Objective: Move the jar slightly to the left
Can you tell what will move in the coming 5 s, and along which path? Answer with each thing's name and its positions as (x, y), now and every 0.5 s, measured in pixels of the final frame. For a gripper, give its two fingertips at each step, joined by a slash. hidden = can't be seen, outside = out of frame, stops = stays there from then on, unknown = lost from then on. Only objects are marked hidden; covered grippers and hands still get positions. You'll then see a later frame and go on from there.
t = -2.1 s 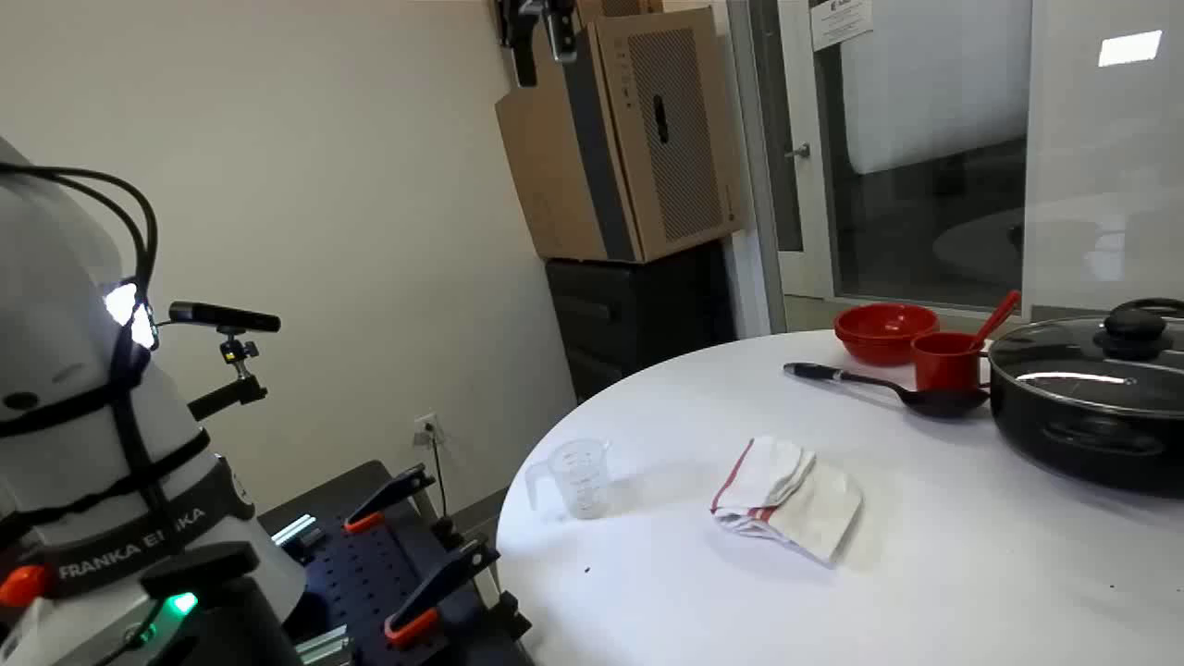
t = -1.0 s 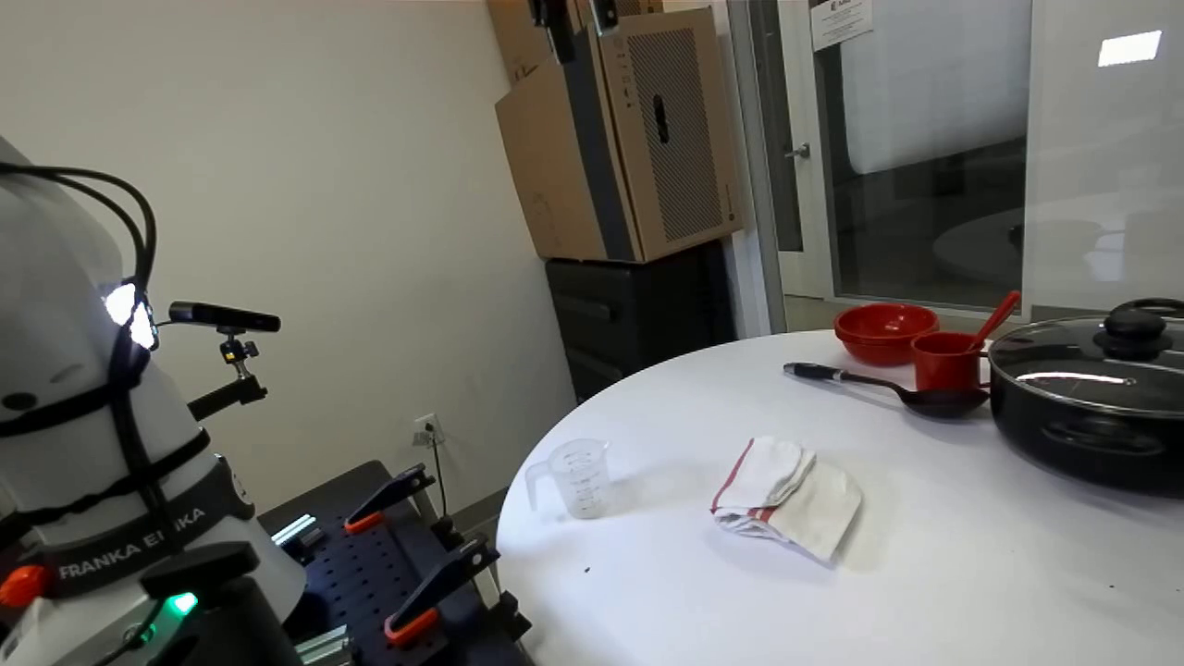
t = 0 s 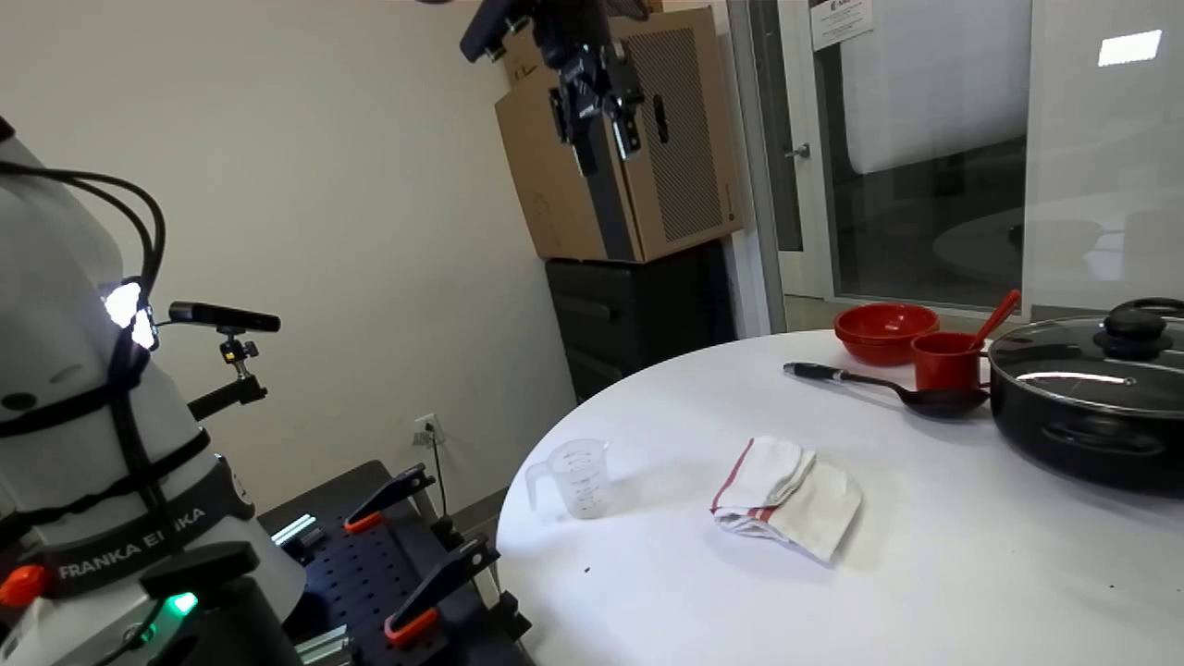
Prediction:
gripper: (636, 161)/(596, 178) (637, 283)/(596, 305) (598, 302)/(560, 315) (604, 329)/(567, 338) (603, 371)/(565, 376) (593, 418)/(555, 427) (596, 430)/(557, 440) (601, 449)/(562, 458) (601, 455)/(561, 464) (589, 439)/(545, 449) (583, 417)/(535, 426)

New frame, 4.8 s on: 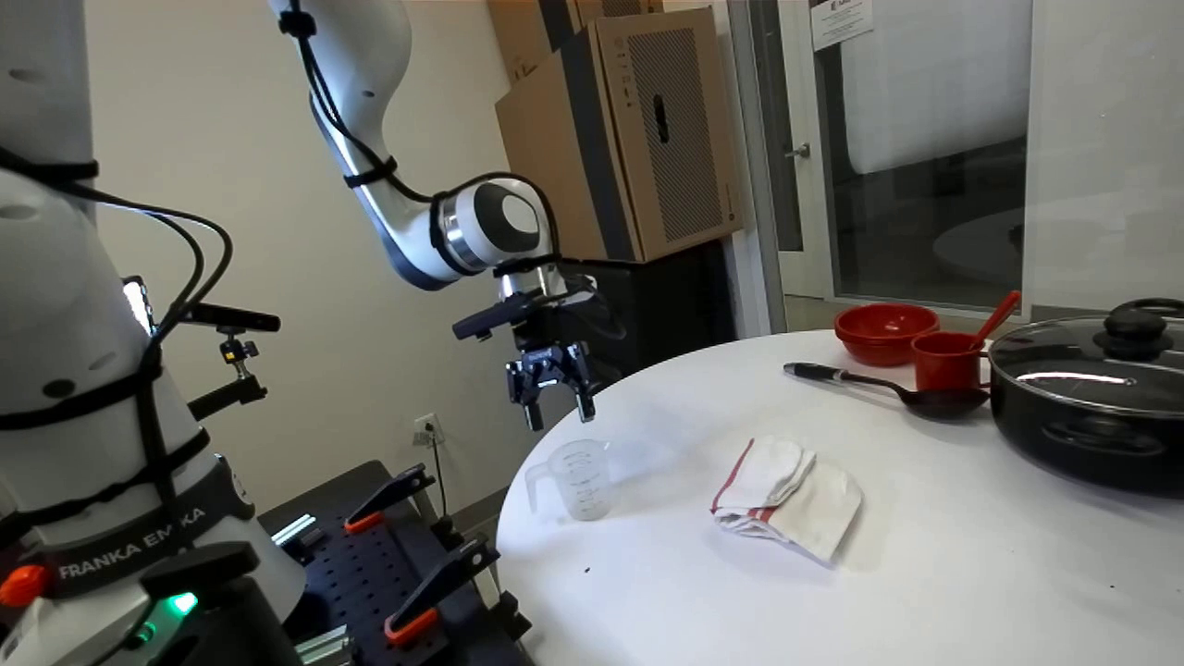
clear plastic measuring cup: (575, 481) (575, 481) (575, 481) (575, 481) (575, 481) (575, 481) (579, 482) (583, 483) (572, 418) (603, 272) (630, 207)
gripper: (588, 420)/(542, 429) (571, 417)/(521, 428) (577, 420)/(526, 432) (588, 428)/(539, 438) (589, 436)/(538, 445) (588, 455)/(536, 466) (580, 477)/(548, 484) (565, 477)/(561, 478) (553, 416)/(551, 417) (581, 275)/(579, 277) (627, 150)/(625, 153)

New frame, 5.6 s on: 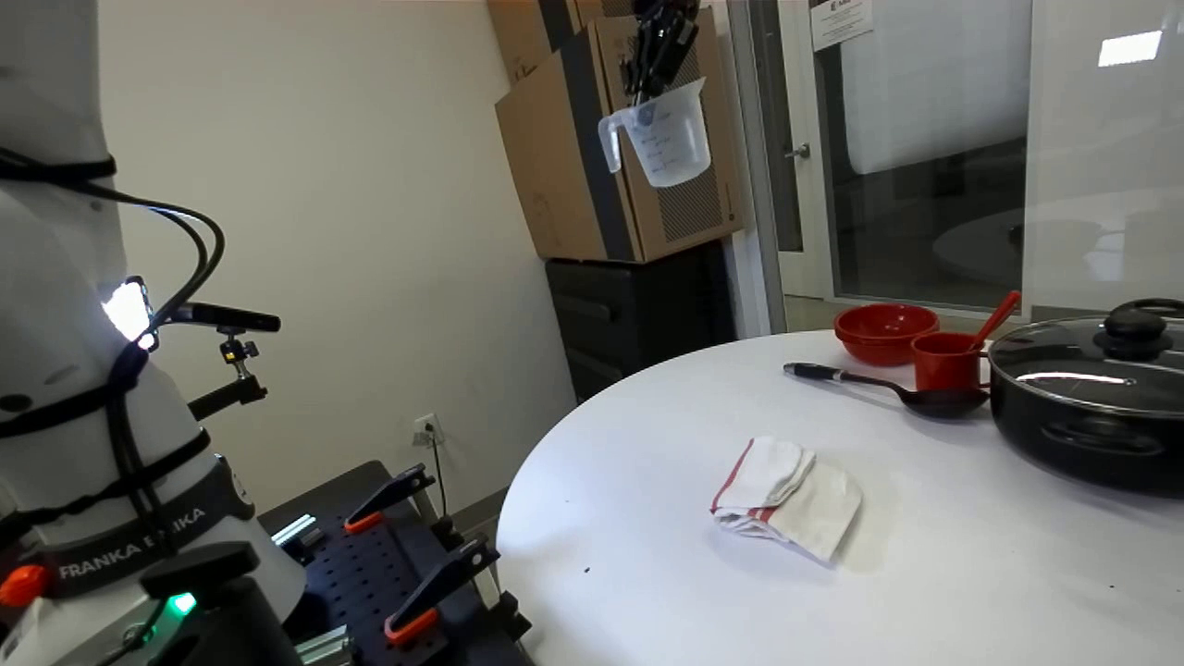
clear plastic measuring cup: (662, 135) (662, 165) (665, 194) (682, 219) (697, 244) (713, 270) (721, 308) (724, 340) (719, 361) (714, 382) (720, 405)
gripper: (643, 130)/(641, 131) (648, 138)/(646, 139) (648, 182)/(647, 182) (673, 203)/(673, 202) (711, 229)/(713, 228) (719, 257)/(720, 255) (722, 287)/(723, 286) (726, 327)/(728, 326) (707, 355)/(708, 354) (706, 370)/(706, 368) (722, 389)/(723, 387)

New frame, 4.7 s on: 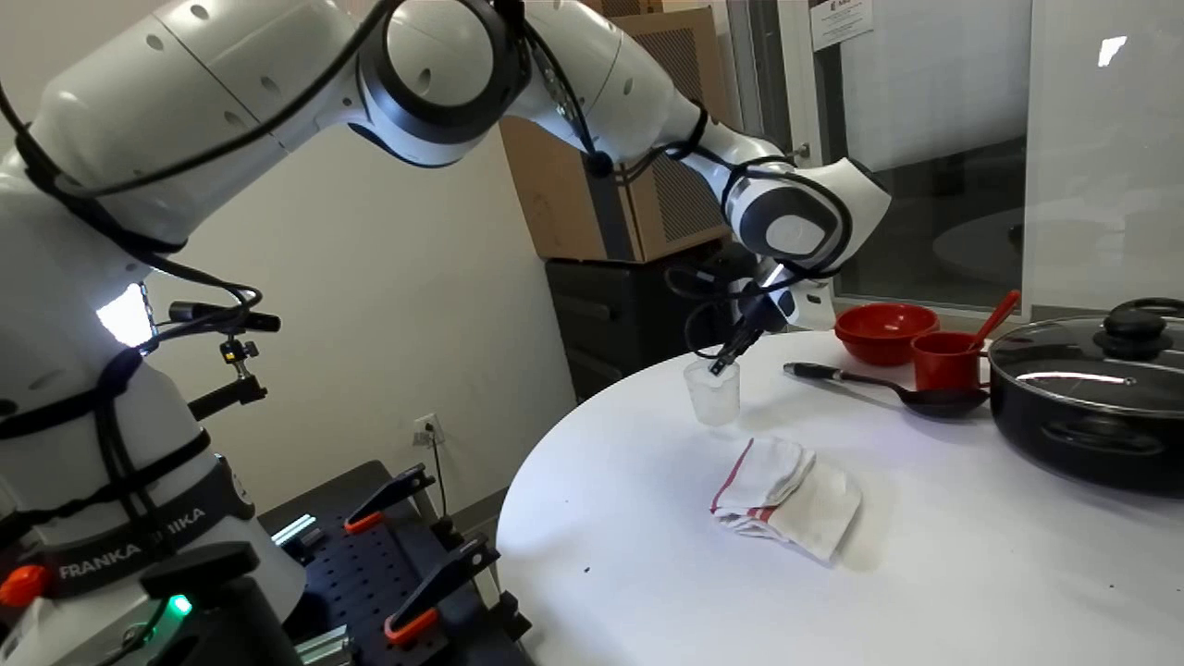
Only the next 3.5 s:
clear plastic measuring cup: (712, 392) (725, 415) stops
gripper: (713, 376)/(714, 375) (726, 399)/(727, 398) (725, 405)/(732, 396) (713, 386)/(728, 368) (690, 329)/(695, 317) (670, 268)/(662, 272) (660, 219)/(637, 238) (649, 188)/(611, 214)

